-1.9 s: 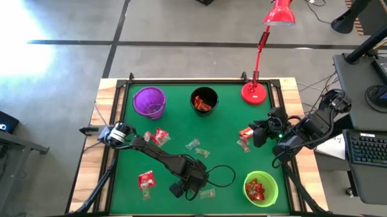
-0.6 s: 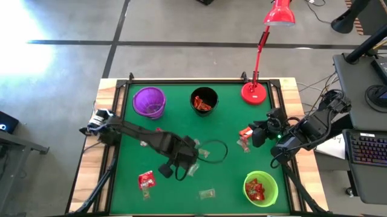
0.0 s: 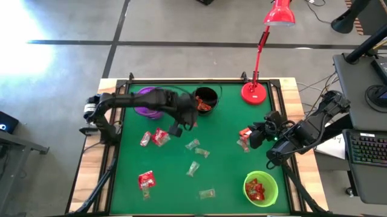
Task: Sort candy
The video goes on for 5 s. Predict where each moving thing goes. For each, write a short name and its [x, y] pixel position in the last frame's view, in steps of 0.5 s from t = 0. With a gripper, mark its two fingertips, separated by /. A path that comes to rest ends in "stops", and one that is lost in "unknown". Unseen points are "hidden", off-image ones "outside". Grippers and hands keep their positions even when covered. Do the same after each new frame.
orange wrapped candy: [194, 124] [196, 116] [197, 109] [199, 102] stops
robot's left gripper: [189, 121]/[189, 121] [194, 99]/[194, 99] [200, 92]/[200, 92] [197, 93]/[197, 96] [178, 104]/[178, 107] [163, 116]/[163, 119] [150, 125]/[152, 128] [145, 132]/[147, 135] [145, 138]/[148, 141] [144, 139]/[147, 141] [146, 143]/[146, 143]
robot's right gripper: [249, 127]/[253, 124] [248, 120]/[252, 118] [248, 108]/[253, 106] [248, 104]/[253, 101] [240, 111]/[244, 107] [222, 114]/[226, 111] [216, 110]/[221, 105] [215, 106]/[220, 101] [214, 107]/[220, 102] [213, 109]/[218, 104] [212, 109]/[217, 104]

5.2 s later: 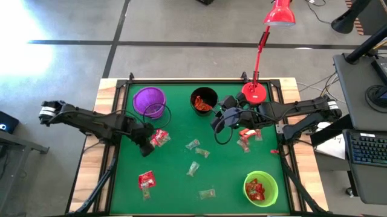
red and silver wrapped candy: hidden [163, 128] [177, 116] [191, 104] [200, 98] [202, 102] stops
robot's left gripper: [150, 146]/[150, 147] [161, 129]/[161, 129] [178, 113]/[178, 113] [196, 103]/[196, 103] [195, 97]/[196, 98] [188, 102]/[189, 105] [176, 118]/[176, 121] [169, 126]/[168, 129] [166, 127]/[165, 131] stops
robot's right gripper: [212, 109]/[217, 104] [212, 109]/[217, 104] [213, 109]/[217, 104] [213, 109]/[217, 104] [213, 109]/[217, 104] [216, 109]/[220, 104] [233, 120]/[239, 116] [238, 133]/[244, 129] [244, 139]/[249, 136] [243, 141]/[248, 138] [244, 143]/[248, 140]

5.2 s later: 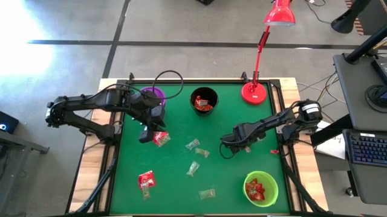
pink candy in clear wrapper: hidden hidden [220, 138] [210, 131] [199, 123] [198, 124] [197, 124] [196, 124] [196, 121] [195, 121] [186, 116]
robot's left gripper: [165, 128]/[164, 131] [164, 128]/[163, 132] [165, 128]/[164, 131] [174, 125]/[173, 129] [189, 125]/[188, 128] [192, 123]/[191, 126] [195, 123]/[195, 127] [195, 123]/[195, 124] [195, 121]/[195, 121] [195, 120]/[195, 120] [186, 115]/[186, 115]
robot's right gripper: [245, 144]/[248, 142] [245, 143]/[246, 143] [223, 143]/[223, 143] [202, 131]/[202, 130] [198, 125]/[198, 125] [195, 127]/[195, 127] [195, 127]/[195, 127] [195, 127]/[195, 127] [195, 123]/[195, 122] [193, 123]/[195, 121] [193, 123]/[196, 119]

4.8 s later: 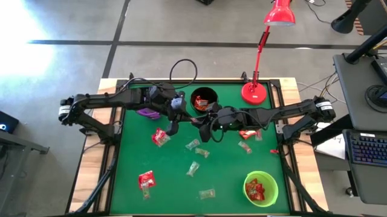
pink candy in clear wrapper: [194, 120] [173, 110] [159, 99] hidden hidden hidden hidden [152, 109] stops
robot's left gripper: [193, 120]/[193, 120] [173, 109]/[173, 109] [157, 100]/[157, 100] [154, 102]/[154, 102] [152, 102]/[153, 103] [162, 109]/[163, 112] [162, 130]/[162, 133] [152, 135]/[152, 138] stops
robot's right gripper: [192, 123]/[195, 119] [195, 123]/[198, 118] [200, 119]/[203, 114] [201, 117]/[204, 112] [201, 117]/[204, 112] [201, 121]/[204, 115] [193, 130]/[195, 125] [184, 136]/[186, 131] [188, 144]/[189, 138] [192, 148]/[191, 143] [194, 145]/[194, 140]

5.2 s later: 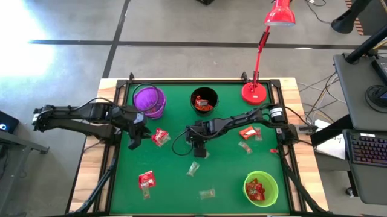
pale candy in clear wrapper: [192, 143] [184, 139] [171, 127] [167, 116] [167, 117] [167, 117] [166, 116] stops
robot's left gripper: [151, 134]/[151, 137] [152, 133]/[152, 136] [153, 124]/[153, 127] [160, 115]/[161, 119] [165, 116]/[166, 120] [167, 117]/[167, 119] [167, 117]/[167, 117] stops
robot's right gripper: [194, 144]/[194, 140] [188, 141]/[188, 141] [172, 128]/[172, 128] [168, 117]/[168, 117] [168, 118]/[168, 118] [169, 118]/[169, 118] [168, 118]/[168, 118] [169, 113]/[169, 113] stops

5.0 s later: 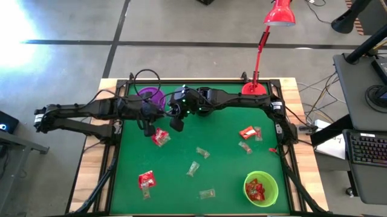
pale candy in clear wrapper: [165, 113] [165, 113] [166, 113] [167, 113] [167, 113] [168, 112] [169, 112] [169, 112] [163, 110] [157, 107] [156, 108]
robot's left gripper: [167, 115]/[167, 115] [167, 115]/[167, 115] [168, 116]/[168, 116] [168, 116]/[168, 116] [165, 114]/[165, 114] [154, 105]/[154, 106] [152, 102]/[152, 102] stops
robot's right gripper: [167, 115]/[167, 114] [168, 115]/[168, 115] [169, 115]/[169, 115] [168, 116]/[171, 110] [167, 117]/[170, 110] [168, 116]/[170, 109] [168, 116]/[170, 109] [168, 116]/[170, 109] [163, 114]/[166, 107] [159, 107]/[164, 101] [176, 127]/[180, 122]

